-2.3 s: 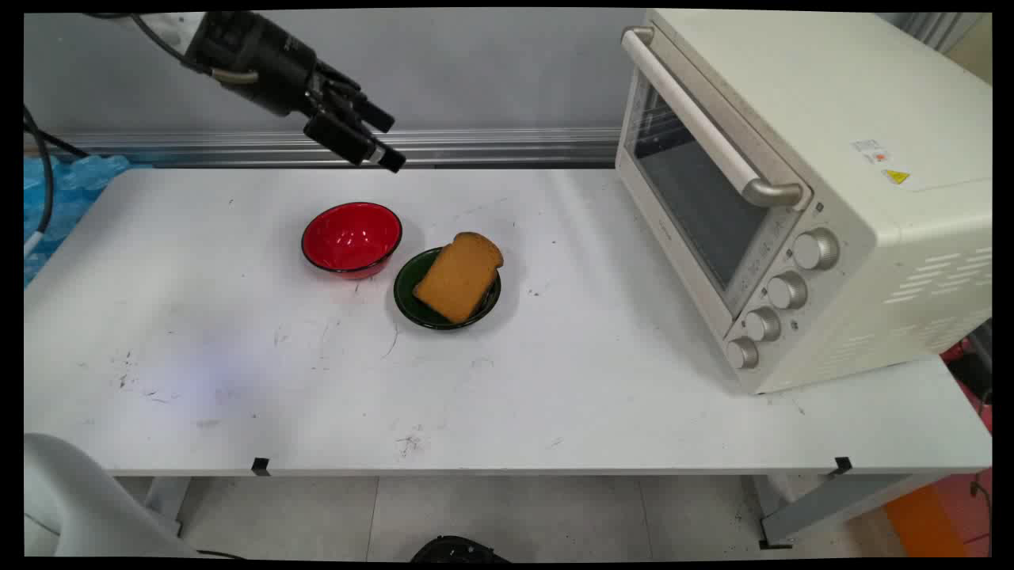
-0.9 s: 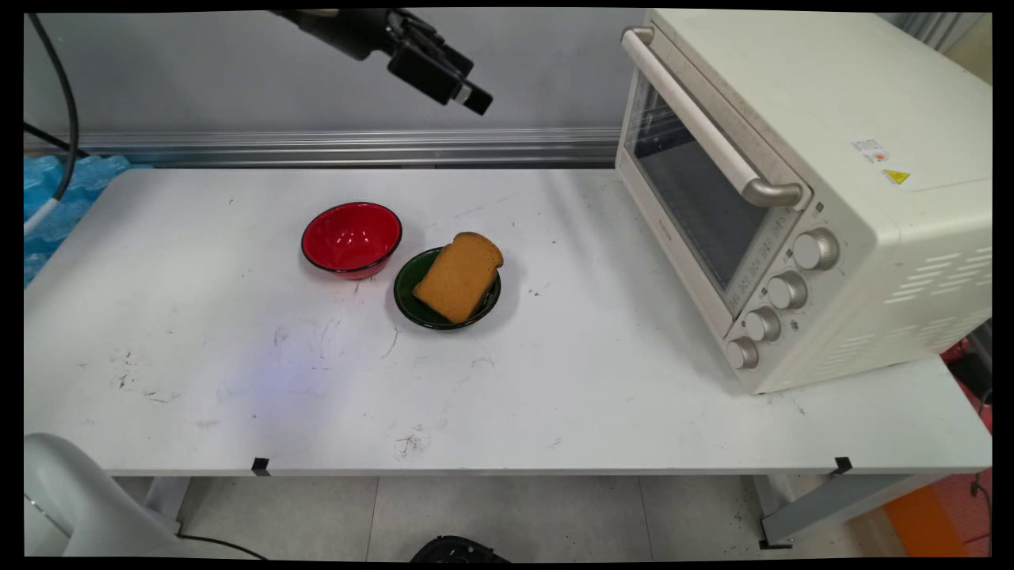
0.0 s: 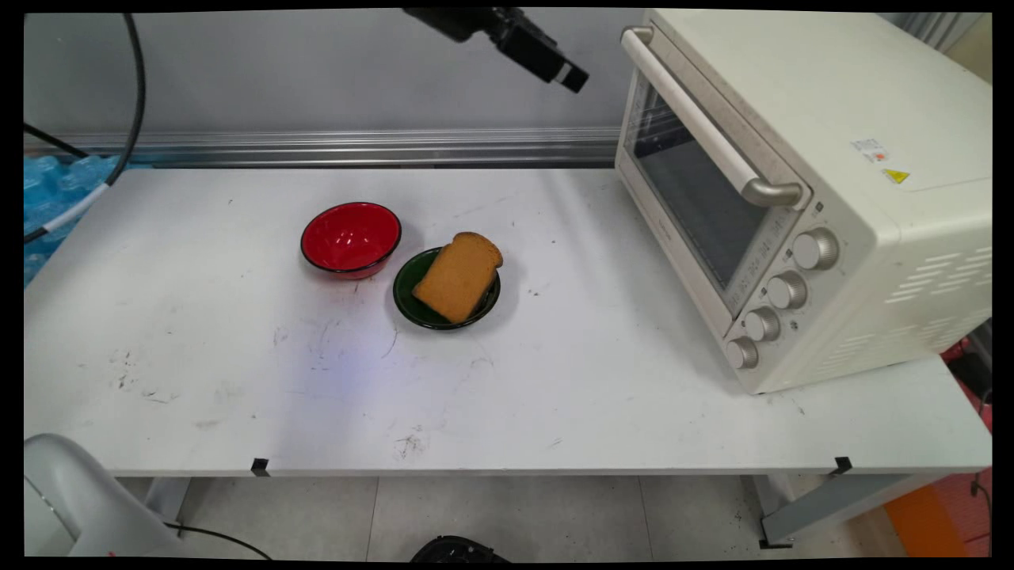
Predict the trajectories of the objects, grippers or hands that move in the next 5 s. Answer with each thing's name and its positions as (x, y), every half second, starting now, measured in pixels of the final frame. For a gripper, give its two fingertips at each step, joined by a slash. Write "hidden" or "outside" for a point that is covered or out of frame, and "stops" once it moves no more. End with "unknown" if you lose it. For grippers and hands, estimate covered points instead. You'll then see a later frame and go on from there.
black robot gripper: (583, 82)/(570, 71) (625, 68)/(617, 61) (656, 64)/(650, 58) (680, 75)/(675, 67) (697, 82)/(693, 71) (697, 81)/(699, 71) (696, 83)/(703, 73) (696, 91)/(706, 82) (684, 104)/(693, 94) (673, 116)/(681, 106) (659, 128)/(667, 118)

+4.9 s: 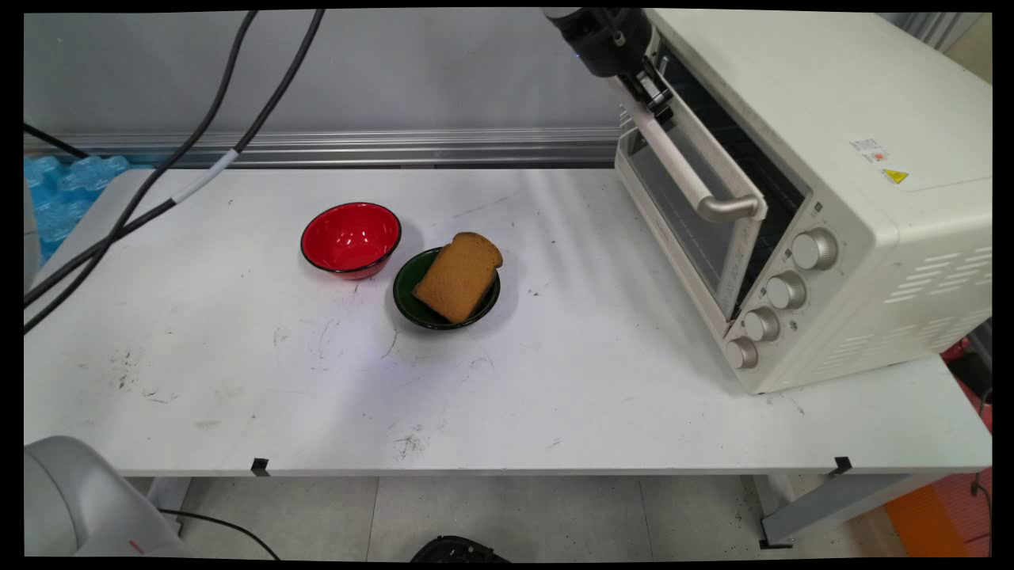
glass oven door: (686, 184) (676, 189) (669, 194) (662, 197) (657, 199) (652, 202) (645, 207) (637, 213) (631, 218) (626, 222) (622, 225)
black robot gripper: (664, 125)/(672, 116) (646, 135)/(655, 126) (634, 145)/(644, 135) (624, 151)/(635, 141) (618, 157)/(629, 147) (612, 165)/(623, 156) (605, 173)/(616, 164) (597, 184)/(608, 174) (588, 197)/(599, 188) (579, 207)/(590, 198) (571, 213)/(582, 205)

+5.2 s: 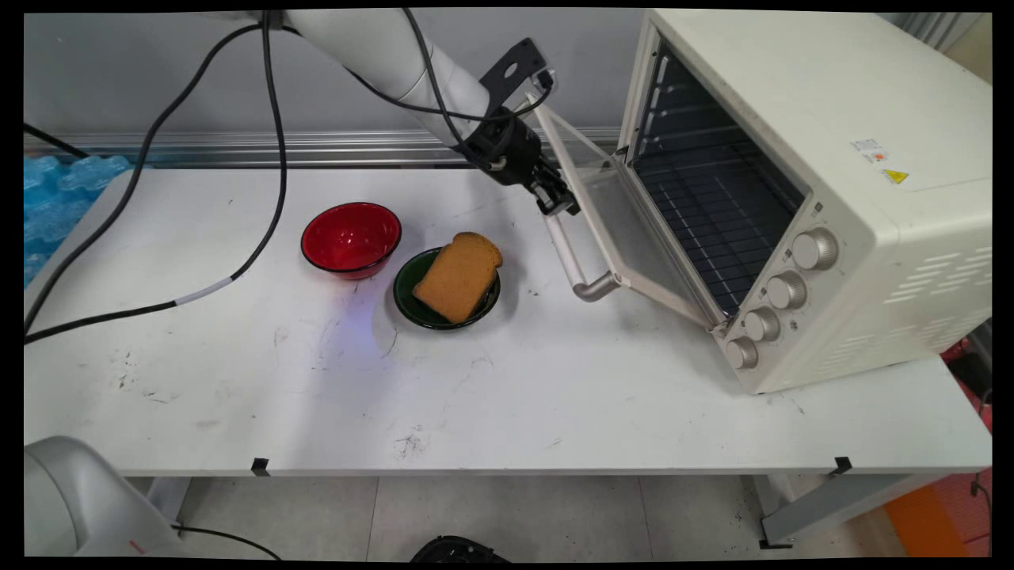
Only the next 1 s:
black robot gripper: (567, 215)/(578, 207) (555, 222)/(567, 214) (547, 230)/(558, 222)

